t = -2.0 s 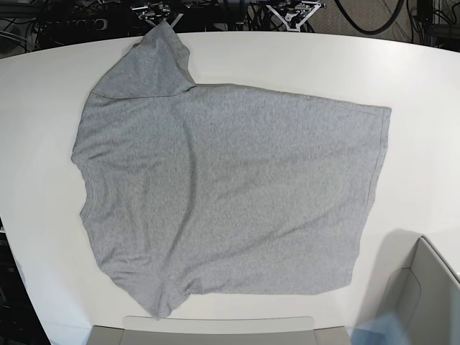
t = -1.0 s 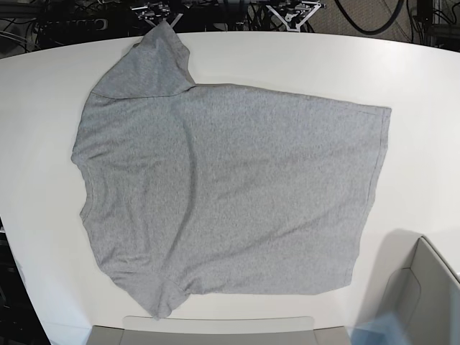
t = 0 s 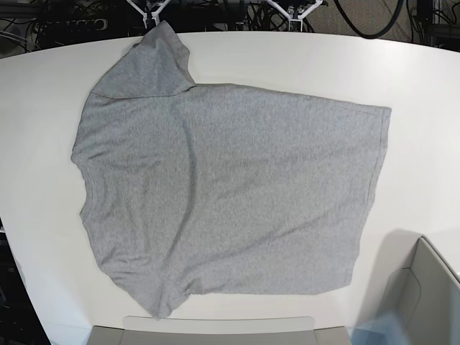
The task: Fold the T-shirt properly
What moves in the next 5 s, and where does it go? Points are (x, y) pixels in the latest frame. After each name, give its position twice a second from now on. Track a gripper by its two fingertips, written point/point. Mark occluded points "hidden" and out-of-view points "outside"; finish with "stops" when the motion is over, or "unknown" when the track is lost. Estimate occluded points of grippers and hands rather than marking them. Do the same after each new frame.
robot's left gripper: (282, 4)/(282, 4) (303, 6)/(302, 6) (314, 8)/(313, 8) (325, 22)/(318, 22) (329, 23)/(320, 22) (331, 25)/(321, 24) (357, 54)/(344, 54) (371, 89)/(364, 94) (384, 91)/(378, 96) (382, 110)/(377, 117) (372, 105)/(367, 111)
robot's right gripper: (158, 7)/(158, 7) (144, 3)/(143, 3) (147, 7)/(146, 7) (130, 45)/(116, 45) (134, 50)/(121, 47) (141, 56)/(127, 53) (146, 52)/(133, 48) stops

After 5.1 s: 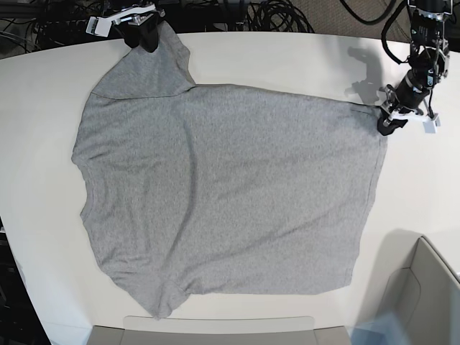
grey T-shirt: (218, 180) (218, 180) (218, 180) (218, 180) (218, 180) (218, 180) (218, 180) (218, 180) (218, 180) (226, 170) (233, 159)
robot's left gripper: (375, 102)/(369, 108) (392, 88)/(385, 93) (379, 88)/(371, 92) (355, 85)/(345, 88) (343, 82)/(333, 85) (361, 79)/(352, 83) (358, 92)/(350, 96) (355, 98)/(347, 102) (352, 99)/(352, 99) (372, 64)/(371, 64) (371, 54)/(370, 54)
robot's right gripper: (148, 51)/(134, 48) (147, 51)/(134, 48) (147, 51)/(134, 48) (148, 50)/(134, 47) (147, 50)/(134, 47) (146, 48)/(132, 45) (146, 48)/(132, 45) (146, 48)/(132, 45) (124, 54)/(124, 54) (116, 41)/(116, 41) (110, 43)/(110, 43)

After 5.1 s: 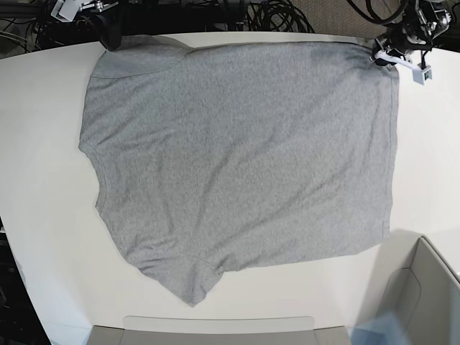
grey T-shirt: (235, 157) (235, 164) (236, 180) (236, 190) (236, 190) (236, 190) (236, 190) (236, 190) (236, 191) (238, 189) (243, 176)
robot's left gripper: (374, 57)/(373, 57) (390, 96)/(389, 96) (387, 117)/(386, 118) (385, 136)/(384, 137) (388, 144)/(383, 148) (397, 121)/(387, 127) (393, 106)/(381, 112) (390, 112)/(378, 117) (378, 118)/(377, 119) (388, 117)/(386, 118) (390, 84)/(389, 84)
robot's right gripper: (111, 49)/(111, 49) (114, 89)/(114, 89) (93, 139)/(93, 139) (94, 177)/(94, 177) (105, 183)/(94, 182) (91, 163)/(72, 160) (82, 137)/(66, 134) (99, 134)/(82, 133) (110, 132)/(93, 132) (96, 133)/(79, 133) (98, 108)/(79, 109)

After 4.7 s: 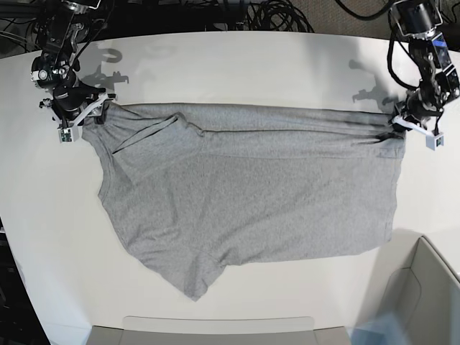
grey T-shirt: (239, 187) (245, 168) (248, 157) (249, 155) (250, 155) (249, 153) (243, 145) (239, 134) stops
robot's left gripper: (388, 107)/(387, 107) (390, 74)/(389, 74) (393, 80)/(388, 80) (396, 98)/(383, 97) (409, 121)/(397, 122) (372, 142)/(360, 143) (358, 121)/(347, 121) (359, 108)/(347, 107) (360, 120)/(347, 119) stops
robot's right gripper: (97, 123)/(79, 123) (98, 95)/(80, 96) (77, 111)/(57, 113) (83, 139)/(62, 142) (111, 185)/(91, 190) (146, 184)/(128, 187) (134, 146)/(115, 149) (130, 146)/(110, 148) (119, 227)/(101, 234) (142, 231)/(126, 234) (157, 219)/(142, 222)

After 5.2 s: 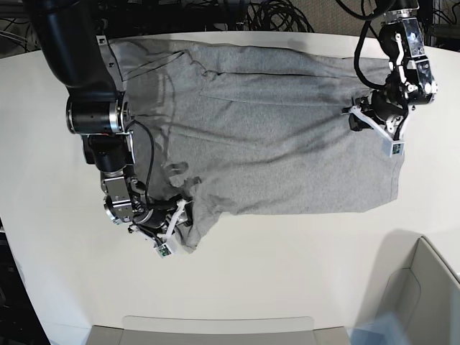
grey T-shirt: (240, 133) (240, 133) (240, 133) (240, 133) (240, 133) (239, 134) (243, 149) (243, 142) (243, 130) (245, 128) (246, 119)
robot's left gripper: (359, 118)/(347, 117) (397, 171)/(383, 173) (397, 195)/(380, 197) (389, 187)/(373, 186) (375, 190)/(374, 190) (379, 195)/(378, 195) (390, 213)/(389, 213) (391, 188)/(390, 188) (397, 175)/(396, 175) (408, 175)/(406, 175) (410, 148)/(409, 148)
robot's right gripper: (183, 214)/(168, 221) (184, 212)/(168, 219) (182, 212)/(167, 218) (180, 212)/(165, 218) (169, 219)/(167, 220) (163, 232)/(162, 232) (166, 259)/(165, 260) (165, 233)/(164, 234) (162, 212)/(160, 213) (147, 202)/(146, 203) (147, 180)/(145, 180)

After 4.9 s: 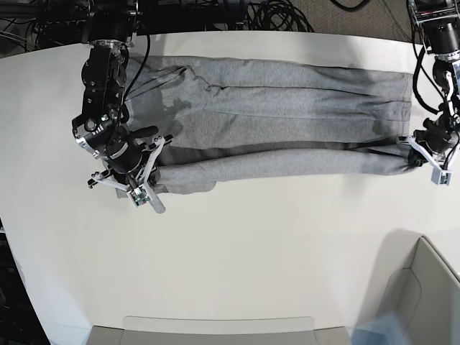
grey T-shirt: (246, 121) (247, 114) (246, 109) stops
robot's left gripper: (406, 156)/(405, 155) (410, 134)/(408, 134) (405, 110)/(403, 109) (402, 105)/(400, 105) (414, 102)/(398, 97) (417, 109)/(400, 102) (422, 105)/(406, 98) (450, 105)/(433, 99) (426, 100)/(408, 93) (406, 100)/(388, 93) (385, 92)/(384, 92)
robot's right gripper: (147, 185)/(145, 185) (135, 160)/(134, 161) (112, 134)/(110, 135) (117, 109)/(115, 109) (120, 102)/(113, 105) (124, 102)/(109, 109) stops

